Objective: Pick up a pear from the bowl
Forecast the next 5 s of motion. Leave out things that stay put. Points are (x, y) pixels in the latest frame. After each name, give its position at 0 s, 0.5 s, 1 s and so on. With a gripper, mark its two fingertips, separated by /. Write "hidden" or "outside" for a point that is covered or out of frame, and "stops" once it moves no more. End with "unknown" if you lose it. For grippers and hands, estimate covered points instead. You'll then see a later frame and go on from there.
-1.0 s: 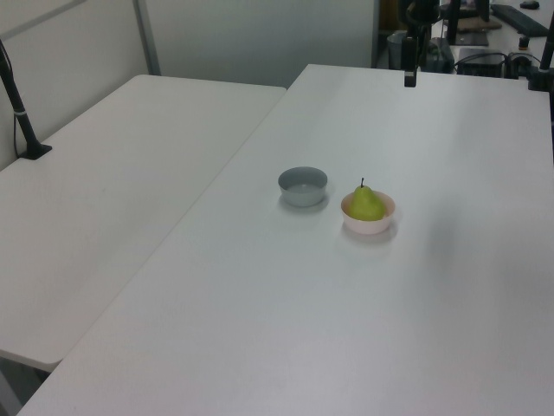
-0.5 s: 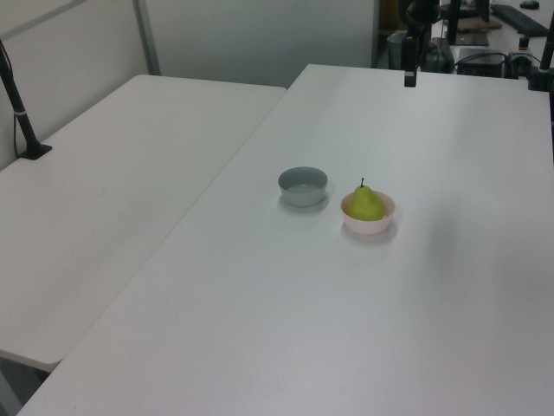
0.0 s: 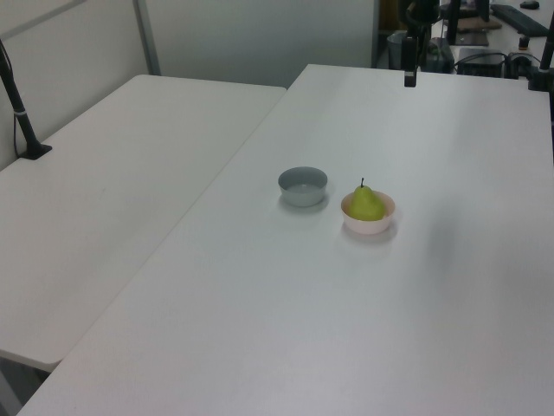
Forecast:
green pear: (366, 205) (366, 205) (366, 205) (366, 205) (366, 205) (366, 205) (366, 205) (366, 205) (366, 205) (367, 203) (369, 189)
gripper: (420, 67)/(411, 86) (419, 68)/(409, 87) (408, 89)/(403, 110) (395, 107)/(391, 127) (382, 144)/(378, 165) (373, 174)/(370, 196) (370, 185)/(369, 209) (368, 194)/(367, 216) (369, 197)/(368, 217) (368, 197)/(367, 215) (370, 182)/(369, 199)

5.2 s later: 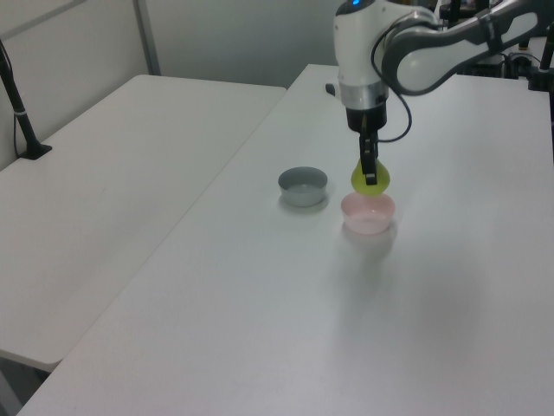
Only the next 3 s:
green pear: (370, 177) (379, 140) (391, 114) (393, 135) (395, 151) stops
gripper: (373, 166)/(372, 183) (383, 129)/(380, 145) (397, 102)/(394, 116) (396, 134)/(393, 148) (398, 142)/(395, 156) (395, 118)/(391, 137) (382, 106)/(374, 128)

